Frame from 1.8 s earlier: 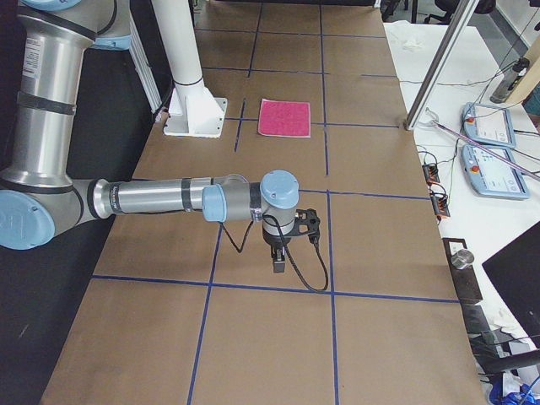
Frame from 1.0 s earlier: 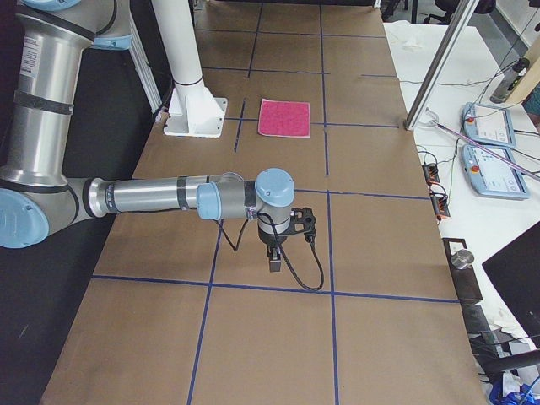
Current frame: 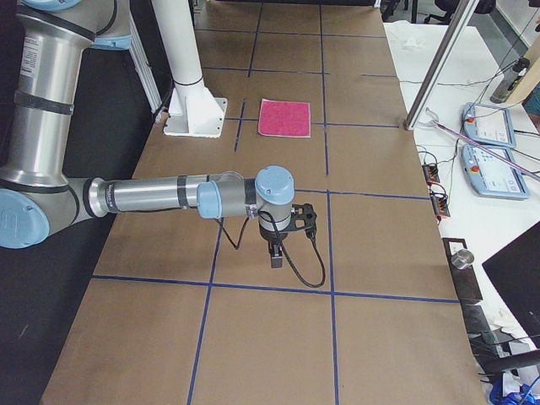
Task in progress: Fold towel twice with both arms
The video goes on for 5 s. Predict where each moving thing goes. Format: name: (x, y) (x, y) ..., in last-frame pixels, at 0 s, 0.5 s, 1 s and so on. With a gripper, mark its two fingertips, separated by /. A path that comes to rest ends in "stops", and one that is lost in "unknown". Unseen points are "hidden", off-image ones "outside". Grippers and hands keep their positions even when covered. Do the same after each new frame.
robot's left gripper: outside/(291, 2) outside/(291, 2) outside/(292, 2) outside/(293, 2) outside/(294, 2) outside/(295, 2) (302, 7)/(299, 13) (297, 27)/(298, 31) (283, 48)/(287, 52) (270, 71)/(277, 76) (266, 80)/(272, 88)
robot's right gripper: (272, 236)/(275, 263) (273, 235)/(275, 263) (273, 234)/(276, 262) (276, 228)/(279, 255) (283, 207)/(283, 232) (286, 177)/(284, 200) (287, 149)/(281, 169) (277, 128)/(272, 146) (265, 116)/(259, 132) (264, 120)/(256, 133) (264, 125)/(257, 135)

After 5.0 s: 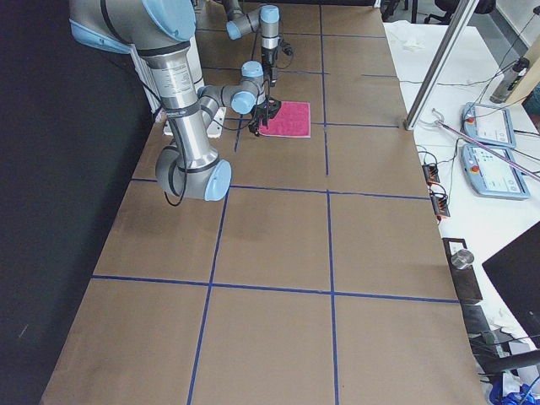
robot's left gripper: (266, 80)/(272, 88) (266, 81)/(272, 89) (266, 81)/(272, 89) (262, 84)/(268, 92) (262, 91)/(267, 99) (263, 98)/(267, 102) (264, 99)/(267, 103) (263, 99)/(266, 102) (261, 100)/(263, 103) stops

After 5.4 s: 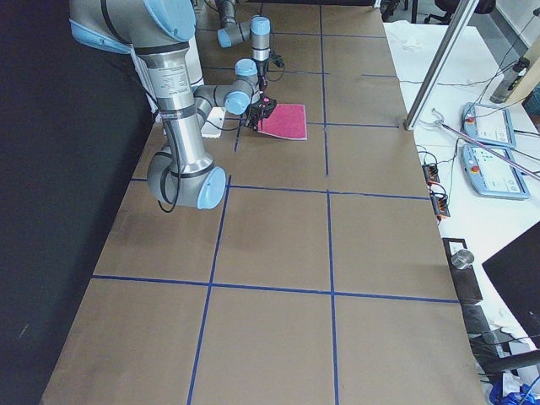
robot's left gripper: (257, 98)/(257, 98) (257, 97)/(257, 97) (271, 98)/(271, 98) (284, 100)/(284, 100) (290, 101)/(290, 101) (292, 104)/(293, 105) (290, 101)/(295, 105) (285, 101)/(292, 105) (279, 102)/(288, 106) (275, 104)/(283, 108) (275, 106)/(280, 109)
robot's right gripper: (252, 130)/(252, 130) (257, 128)/(256, 128) (276, 128)/(276, 128) (288, 134)/(288, 134) (293, 134)/(293, 134) (293, 135)/(293, 136) (296, 126)/(289, 134) (295, 120)/(286, 131) stops

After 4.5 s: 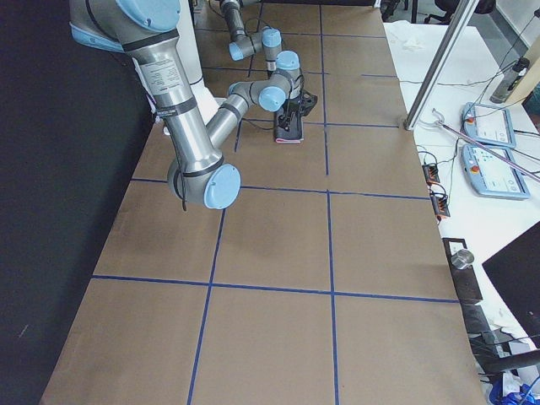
robot's left gripper: (274, 104)/(283, 108) (275, 106)/(280, 109) (277, 106)/(277, 106) (282, 97)/(282, 97) (290, 95)/(290, 96) (280, 109)/(280, 109) (278, 118)/(278, 118) (278, 121)/(278, 121) (272, 118)/(277, 122) (277, 100)/(282, 103) (292, 84)/(294, 91)
robot's right gripper: (297, 118)/(287, 131) (297, 118)/(287, 131) (297, 118)/(287, 131) (297, 118)/(287, 131) (296, 118)/(285, 132) (297, 122)/(285, 136) (297, 123)/(285, 138) (297, 124)/(285, 138) (298, 124)/(286, 139) (302, 126)/(291, 141) (307, 143)/(298, 159)

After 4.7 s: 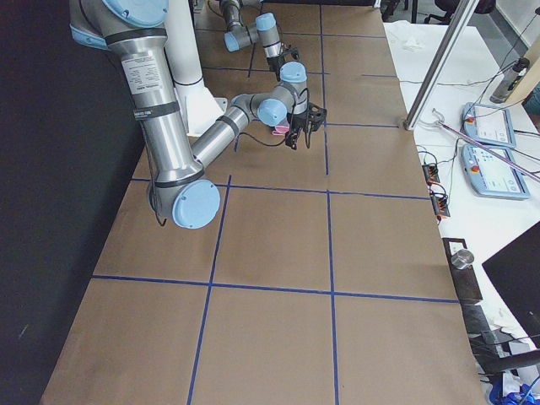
robot's left gripper: (282, 95)/(286, 99) (298, 75)/(298, 82) (305, 47)/(302, 54) (305, 18)/(300, 24) outside/(296, 5) outside/(293, 1) outside/(289, 2) stops
robot's right gripper: (305, 131)/(293, 147) (308, 151)/(301, 169) (303, 175)/(300, 197) (294, 205)/(293, 230) (287, 233)/(288, 261) (273, 252)/(275, 281) stops

